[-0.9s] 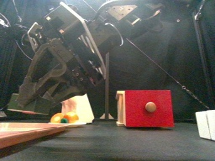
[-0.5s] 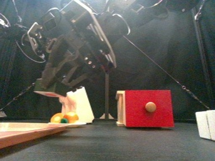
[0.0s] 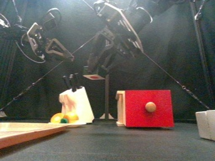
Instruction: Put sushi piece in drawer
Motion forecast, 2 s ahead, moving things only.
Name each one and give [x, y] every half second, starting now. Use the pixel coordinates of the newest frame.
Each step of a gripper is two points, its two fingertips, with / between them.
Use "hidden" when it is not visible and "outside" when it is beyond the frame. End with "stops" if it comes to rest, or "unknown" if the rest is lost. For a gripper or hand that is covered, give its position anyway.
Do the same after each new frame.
sushi roll piece: [94, 73] [128, 81] [133, 84] [139, 88] [144, 91]
robot's right gripper: [87, 66]/[99, 75] [120, 77]/[131, 81] [132, 83]/[142, 85] [134, 85]/[145, 87] [135, 86]/[146, 88]

